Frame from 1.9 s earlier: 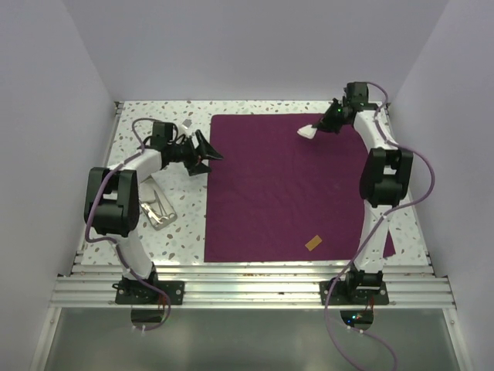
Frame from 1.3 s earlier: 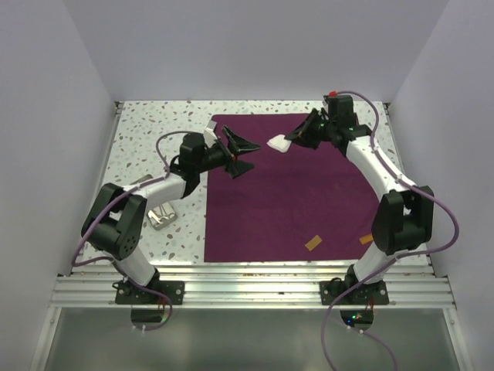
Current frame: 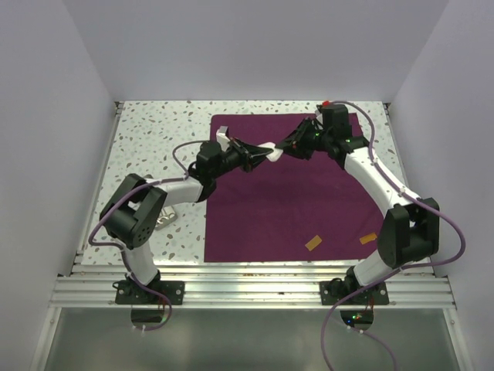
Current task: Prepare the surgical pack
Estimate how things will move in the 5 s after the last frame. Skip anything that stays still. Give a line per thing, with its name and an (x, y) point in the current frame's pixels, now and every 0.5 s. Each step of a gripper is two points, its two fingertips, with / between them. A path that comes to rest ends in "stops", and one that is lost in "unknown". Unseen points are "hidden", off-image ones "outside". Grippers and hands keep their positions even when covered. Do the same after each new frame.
white gauze pad: (270, 151) (178, 174) (159, 209) stops
robot's left gripper: (272, 150)/(272, 150) (180, 171)/(180, 171) (163, 211)/(163, 211) (162, 212)/(162, 212) (145, 211)/(165, 199) (147, 204)/(166, 190) (150, 199)/(156, 195) (143, 186)/(157, 178) (149, 186)/(155, 182) (151, 181)/(151, 181) (152, 186)/(152, 186)
robot's right gripper: (276, 146)/(279, 149) (279, 163)/(299, 172) (279, 181)/(298, 187) (280, 185)/(300, 190) (286, 191)/(309, 197) (298, 213)/(324, 219) (304, 221)/(325, 228) (300, 213)/(320, 220) (299, 213)/(319, 219) (297, 213)/(317, 219) (295, 213)/(315, 218)

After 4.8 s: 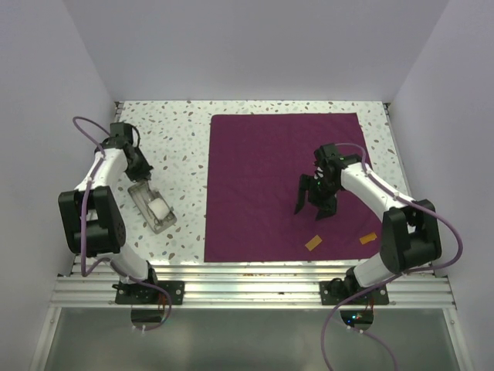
robot's left gripper: (149, 179)/(149, 179) (150, 188)/(150, 188) (152, 186)/(152, 186) (144, 198)/(148, 195) (138, 194)/(145, 190) (150, 196)/(150, 196) (146, 191)/(155, 184) (178, 183)/(188, 178) (196, 182)/(205, 178) (204, 180)/(213, 177) (211, 182)/(220, 180)
robot's right gripper: (296, 213)/(316, 218) (296, 213)/(315, 218) (295, 212)/(314, 217) (294, 212)/(313, 217) (295, 212)/(314, 218) (298, 214)/(317, 220) (310, 230)/(329, 238) (310, 238)/(324, 246) (309, 235)/(320, 244) stops

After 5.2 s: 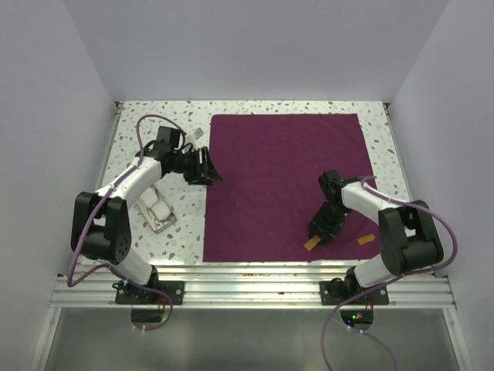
orange bandage strip: (312, 243) (313, 240) (313, 242) (278, 191) (260, 187) (254, 188) hidden (154, 215) stops
robot's left gripper: (213, 183)/(222, 180) (224, 188)/(234, 186) (227, 188)/(237, 186) (249, 192)/(255, 191) (255, 186)/(256, 187) (255, 192)/(255, 192) (175, 186)/(175, 186) (157, 216)/(162, 212) (151, 209)/(164, 200) (203, 179)/(216, 176) (210, 184)/(221, 180)
robot's right gripper: (311, 237)/(319, 243) (315, 234)/(319, 237) (317, 235)/(317, 235) (279, 181)/(279, 181) (260, 180)/(260, 180) (252, 174)/(257, 175) (272, 180)/(290, 182) (277, 189)/(295, 191) (287, 190)/(307, 193) (336, 215)/(353, 226) (361, 229)/(372, 241)

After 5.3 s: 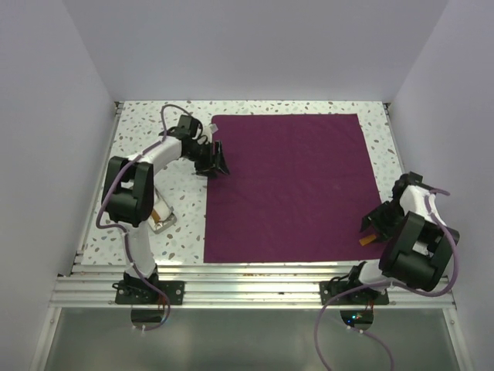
orange bandage strip: (368, 240) (368, 240) (368, 236) (335, 209) (307, 196) (301, 197) (299, 199) (299, 208) (299, 215) stops
robot's left gripper: (218, 176)/(229, 174) (220, 177)/(232, 174) (222, 178)/(234, 176) (253, 187)/(265, 187) (284, 195)/(298, 204) (282, 191)/(296, 198) (288, 195)/(299, 201) (295, 196)/(295, 196) (273, 197)/(278, 198) (258, 202)/(264, 204) (255, 203)/(262, 205)
robot's right gripper: (362, 231)/(371, 242) (364, 237)/(370, 244) (368, 238)/(369, 239) (333, 194)/(335, 195) (305, 191)/(308, 194) (300, 193)/(303, 196) (299, 194)/(301, 196) (297, 194)/(300, 197) (295, 191)/(310, 201) (297, 204)/(307, 209) (295, 207)/(301, 209)

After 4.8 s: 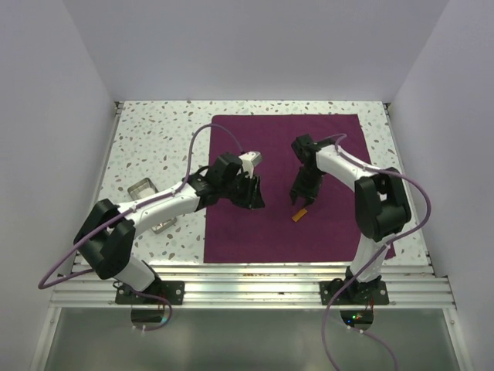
orange bandage strip: (299, 215) (299, 215) (299, 214) (299, 211) hidden hidden hidden hidden hidden (163, 216) (163, 216)
robot's left gripper: (257, 203)/(264, 205) (254, 202)/(261, 204) (251, 201)/(258, 203) (251, 196)/(263, 199) (267, 200)/(281, 206) (269, 198)/(279, 202) (273, 199)/(273, 199) (173, 193)/(173, 193) (159, 215)/(159, 214) (147, 216)/(159, 205) (141, 219)/(150, 211)
robot's right gripper: (295, 204)/(302, 207) (295, 208)/(301, 210) (299, 214)/(299, 215) (296, 195)/(296, 195) (281, 192)/(281, 192) (277, 192)/(277, 192) (270, 188)/(285, 198) (277, 198)/(302, 208) (276, 203)/(302, 211) stops

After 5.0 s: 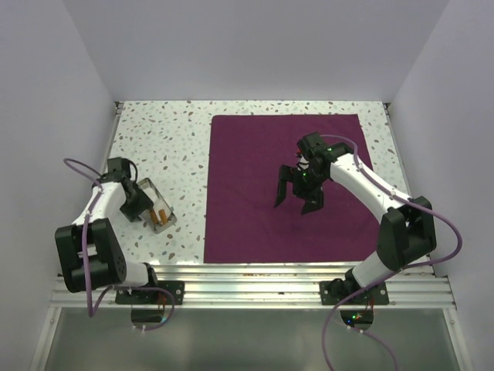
white gauze pad: (160, 210) (160, 210) (159, 209) (161, 195) (216, 181) (259, 190) (282, 202) (282, 204) (278, 203) (260, 197) (229, 185)
white gauze pad: (149, 197) (149, 197) (148, 196) (153, 179) (216, 164) (265, 175) (291, 189) (292, 190) (289, 189) (276, 187) (249, 179)
orange bandage strip: (154, 216) (154, 216) (152, 214) (154, 201) (206, 184) (249, 191) (273, 201) (273, 200) (270, 199) (254, 192) (225, 177)
orange bandage strip: (163, 216) (163, 216) (162, 214) (163, 202) (212, 189) (253, 196) (276, 207) (273, 207) (268, 206) (250, 198) (218, 180)
metal tray: (152, 206) (152, 206) (152, 204) (157, 186) (217, 171) (263, 182) (288, 194) (287, 195) (283, 195) (266, 190) (239, 180)
steel surgical instruments: (157, 213) (157, 212) (157, 210) (161, 191) (218, 175) (264, 184) (289, 196) (288, 198) (284, 197) (266, 193) (239, 182)
purple cloth: (292, 188) (292, 188) (292, 188) (292, 188) (292, 188) (292, 188) (292, 188) (292, 188) (288, 188) (272, 188) (254, 186)
robot's left gripper: (141, 218)/(150, 211) (145, 219)/(146, 218) (145, 217)/(145, 217) (149, 198)/(149, 198) (208, 178)/(208, 178) (256, 184)/(256, 184) (278, 196)/(278, 196) (266, 189)/(274, 194) (235, 198)/(235, 198) (211, 167)/(211, 167) (191, 161)/(196, 161)
robot's right gripper: (276, 206)/(301, 213) (278, 204)/(303, 212) (278, 204)/(303, 212) (279, 204)/(303, 211) (312, 190)/(335, 203) (348, 202)/(369, 222) (351, 206)/(371, 224) (336, 187)/(354, 199) (338, 191)/(339, 191) (296, 206)/(297, 207) (309, 191)/(312, 193)

